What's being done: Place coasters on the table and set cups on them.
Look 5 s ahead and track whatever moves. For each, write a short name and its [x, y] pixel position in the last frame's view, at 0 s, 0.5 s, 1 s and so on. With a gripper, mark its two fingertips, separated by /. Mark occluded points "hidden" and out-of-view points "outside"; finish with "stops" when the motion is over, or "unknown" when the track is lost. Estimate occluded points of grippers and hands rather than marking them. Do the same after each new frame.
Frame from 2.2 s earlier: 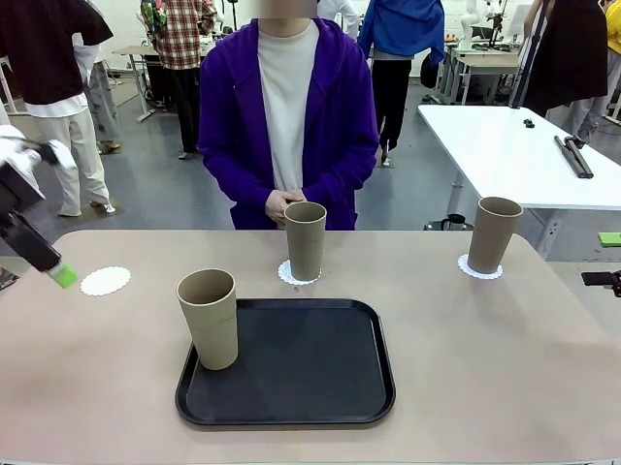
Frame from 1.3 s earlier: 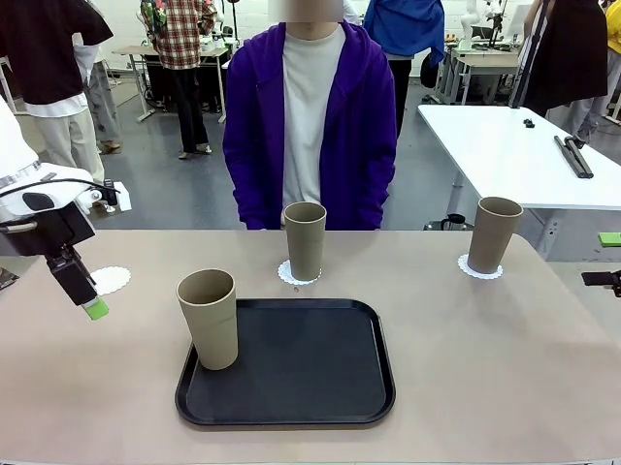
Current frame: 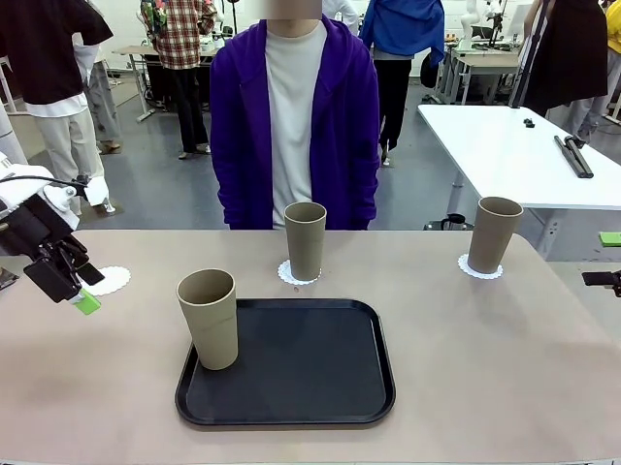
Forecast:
robot's left gripper: [97, 311]/[99, 285] [96, 311]/[100, 284] [103, 308]/[110, 281] [126, 307]/[145, 277] [138, 316]/[157, 293] [139, 315]/[158, 292] [134, 329]/[160, 301] [148, 336]/[169, 305] [167, 340]/[188, 311] [184, 338]/[204, 310] [196, 345]/[216, 318]

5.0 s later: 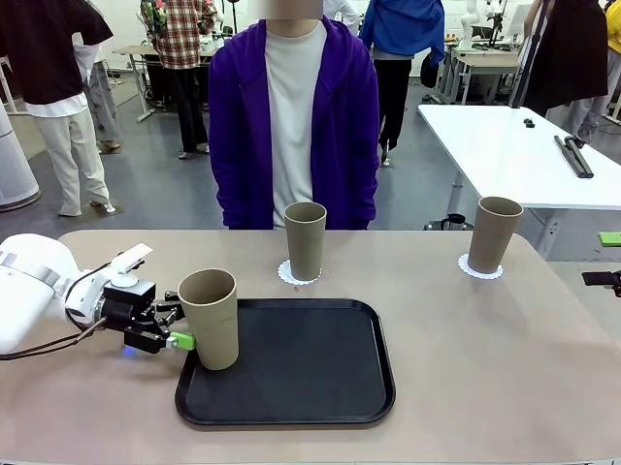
tan plastic cup: [212, 321] [214, 322] [216, 321] [211, 309] [181, 265] [138, 199] [101, 196] [64, 194] [60, 198] [63, 204] [69, 215]
robot's left gripper: [196, 345]/[216, 318] [207, 356]/[227, 328] [228, 362]/[241, 343] [225, 362]/[241, 339] [187, 301]/[205, 275] [155, 249]/[171, 228] [137, 243]/[153, 225] [77, 230]/[87, 216] [81, 233]/[86, 221] [81, 233]/[86, 221] [84, 254]/[96, 238]

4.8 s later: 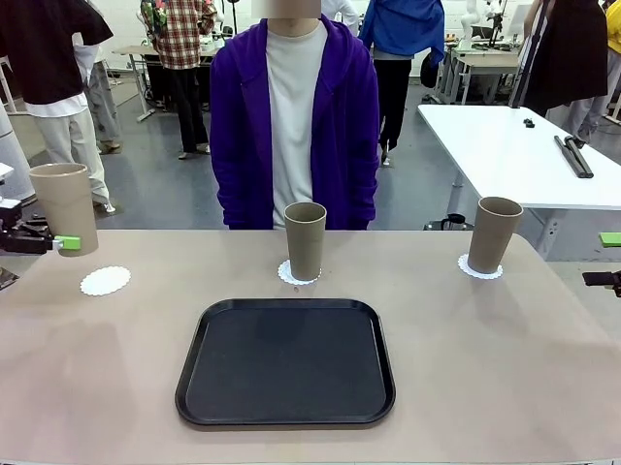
tan plastic cup: [67, 210] [71, 222] [79, 233] [88, 242] [92, 246] [91, 248] [90, 249] stops
robot's left gripper: [83, 243]/[91, 230] [86, 258]/[100, 241] [93, 268]/[108, 253] [101, 274]/[113, 258] [105, 279]/[116, 263] [101, 280]/[115, 262] [99, 282]/[114, 263] [92, 286]/[110, 266] [87, 285]/[104, 264] [83, 285]/[100, 264] [62, 284]/[78, 262]

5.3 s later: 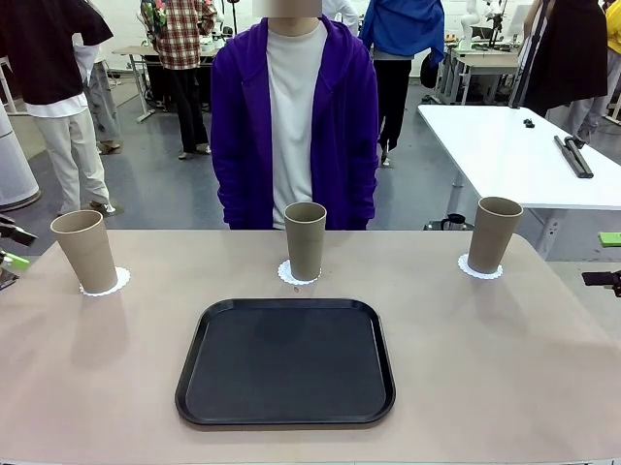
robot's left gripper: [33, 268]/[42, 245] outside outside [7, 264]/outside [8, 264]/outside [7, 264]/outside [7, 270]/outside outside outside outside outside

